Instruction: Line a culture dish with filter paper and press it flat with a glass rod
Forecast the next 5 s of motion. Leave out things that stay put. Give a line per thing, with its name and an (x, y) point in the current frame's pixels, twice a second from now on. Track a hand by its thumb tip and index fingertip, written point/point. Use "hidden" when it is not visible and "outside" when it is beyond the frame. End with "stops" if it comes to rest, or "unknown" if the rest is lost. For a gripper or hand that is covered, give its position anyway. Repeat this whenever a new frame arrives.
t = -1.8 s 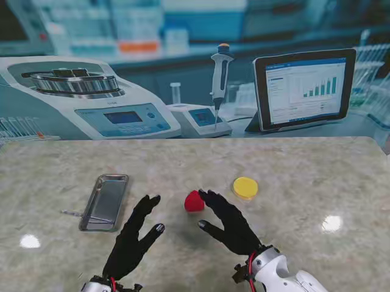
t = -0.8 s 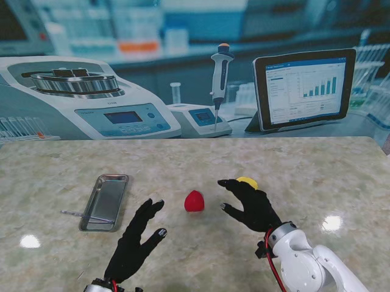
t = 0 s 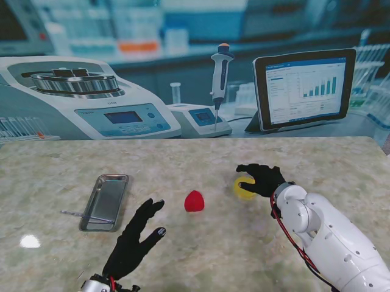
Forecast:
right hand: (239, 184)/(237, 169) (236, 192)/(235, 172) (236, 199)/(232, 177) (237, 200)/(231, 179) (238, 200)/(231, 180) (239, 198)/(230, 180) (239, 197)/(230, 180) (239, 196)/(230, 180) (239, 196)/(230, 179) (240, 194)/(230, 178) (236, 201)/(225, 184)

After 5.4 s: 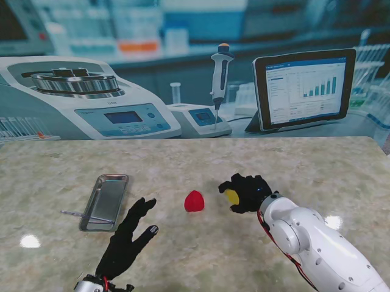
yellow culture dish lid: (237, 196) (231, 220) (229, 227) (227, 231) stops
left hand: (157, 228)/(155, 200) (155, 229)/(153, 201) (155, 229)/(153, 201) (154, 229)/(153, 201) (155, 228)/(153, 200) (155, 227)/(154, 198) (156, 221)/(156, 193) stops
right hand: (232, 208)/(221, 190) (225, 233)/(213, 215) (223, 241)/(210, 223) (222, 246)/(208, 228) (218, 242)/(207, 220) (215, 235)/(207, 207) (207, 216)/(202, 190) (196, 211)/(194, 185) (191, 213)/(191, 186) stops

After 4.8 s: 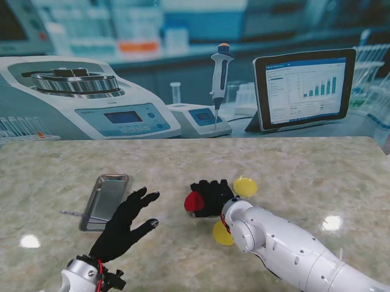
red filter paper: (194, 202) (195, 200) (195, 198) (198, 194) (207, 185) (231, 181) (243, 176) (246, 176) (245, 176) (244, 178) (244, 181)
right hand: (193, 215)/(192, 187) (195, 210)/(193, 189) (198, 204)/(194, 191) (200, 196)/(197, 189) (209, 186)/(205, 179) (233, 181)/(229, 175) (244, 176)/(239, 170) (247, 176)/(243, 170) (246, 176)/(242, 170) (246, 180)/(241, 171) (244, 186)/(239, 173)

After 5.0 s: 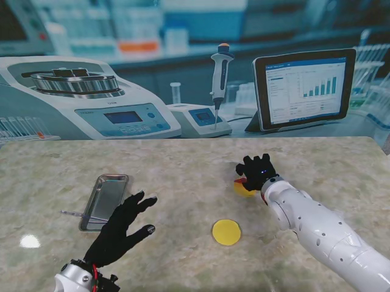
left hand: (154, 228)/(156, 198) (152, 228)/(155, 198) (152, 228)/(155, 198) (152, 228)/(155, 198) (152, 228)/(155, 198) (152, 228)/(155, 198) (152, 228)/(154, 197) (152, 228)/(154, 198) (154, 229)/(156, 199) (158, 232)/(161, 203) (160, 234)/(162, 203)
right hand: (244, 186)/(239, 173) (242, 188)/(238, 171) (241, 190)/(240, 172) (240, 190)/(242, 169) (239, 192)/(243, 168) (239, 192)/(243, 168) (240, 192)/(242, 168) (239, 190)/(241, 167) (231, 189)/(234, 164) (216, 202)/(221, 172) (200, 214)/(205, 182)

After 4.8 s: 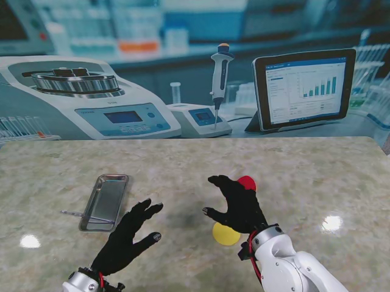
left hand: (160, 235)/(162, 205) (161, 232)/(162, 201) (153, 223)/(153, 194) (129, 212)/(129, 185) (100, 207)/(100, 184) (87, 209)/(87, 190) (82, 214)/(83, 198) (76, 218)/(78, 206) (76, 219)/(78, 210) (77, 218)/(78, 213) (75, 215)/(75, 211)
right hand: (204, 210)/(209, 179) (194, 219)/(199, 187) (192, 223)/(196, 191) (194, 223)/(198, 190) (197, 220)/(201, 188) (197, 220)/(202, 188) (197, 220)/(202, 188) (197, 220)/(201, 189) stops

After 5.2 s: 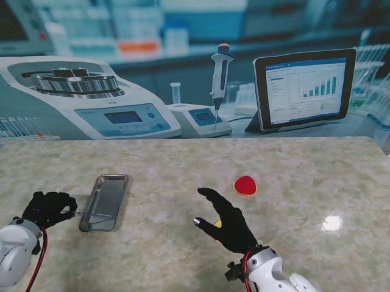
glass rod: (86, 214) (83, 211) (82, 206) (85, 203) (113, 210) (142, 222) (151, 224) (153, 224) (156, 225) (160, 227) (164, 228)
left hand: (73, 214)/(74, 209) (69, 209)/(71, 204) (68, 206)/(70, 200) (74, 203)/(73, 198) (100, 211)/(99, 205) (129, 220)/(128, 214) (138, 222)/(137, 216) (140, 222)/(139, 216) (143, 223)/(143, 217) (147, 223)/(147, 218) (150, 224)/(150, 219)
right hand: (194, 220)/(199, 190) (194, 221)/(198, 190) (194, 220)/(198, 190) (194, 220)/(198, 190) (196, 220)/(197, 193) (194, 227)/(188, 204) (192, 230)/(185, 207) (187, 234)/(180, 213) (179, 242)/(171, 225) (172, 249)/(162, 237) (170, 252)/(161, 242)

